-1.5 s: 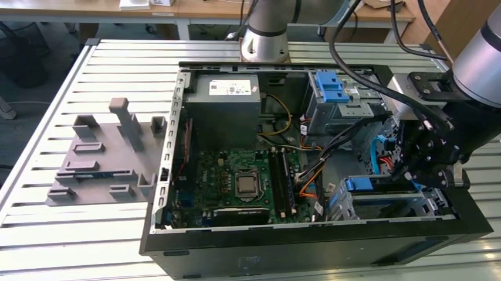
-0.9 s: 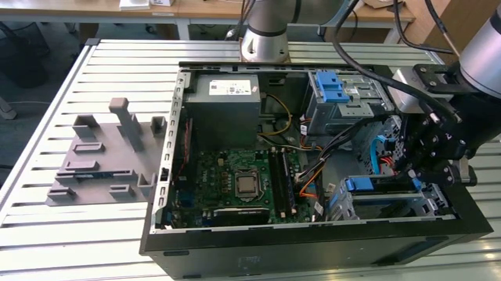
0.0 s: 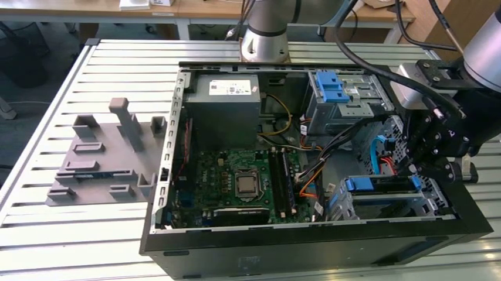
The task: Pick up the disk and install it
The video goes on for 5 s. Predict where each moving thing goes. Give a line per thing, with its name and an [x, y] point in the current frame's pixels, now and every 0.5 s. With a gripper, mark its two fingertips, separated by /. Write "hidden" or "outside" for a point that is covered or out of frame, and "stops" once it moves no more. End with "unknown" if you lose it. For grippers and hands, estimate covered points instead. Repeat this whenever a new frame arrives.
gripper: [404, 171]/[405, 171] [404, 171]/[404, 171] [404, 171]/[404, 171] [404, 171]/[404, 171] [402, 171]/[402, 171] [402, 170]/[402, 170] [404, 167]/[404, 167] [398, 167]/[398, 167] [397, 164]/[397, 164] [399, 158]/[399, 159] [394, 157]/[394, 158]

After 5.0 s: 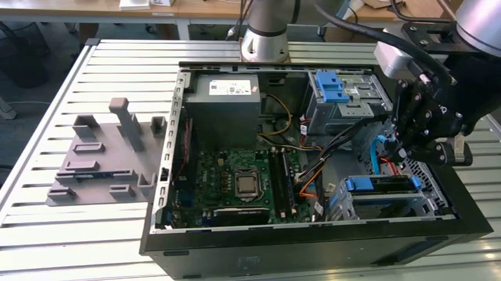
gripper: [394, 157]/[394, 158] [394, 151]/[394, 151] [391, 144]/[391, 144] [389, 140]/[389, 140] [389, 139]/[389, 140] [388, 137]/[390, 141] [386, 134]/[390, 143] [385, 135]/[389, 144] [384, 137]/[388, 145] stops

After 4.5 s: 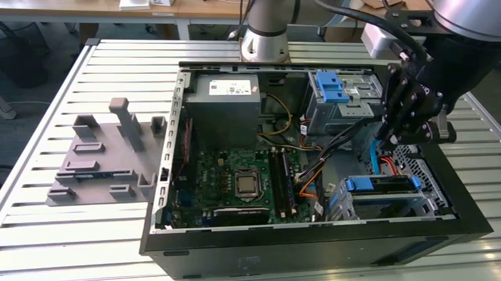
gripper: [383, 139]/[386, 147] [382, 140]/[385, 148] [382, 142]/[383, 145] [380, 140]/[381, 144] [382, 145]/[383, 149] [382, 148]/[384, 152] [382, 151]/[383, 154] [382, 154]/[383, 158] [382, 159]/[383, 163] [383, 164]/[384, 168] [383, 165]/[384, 169]

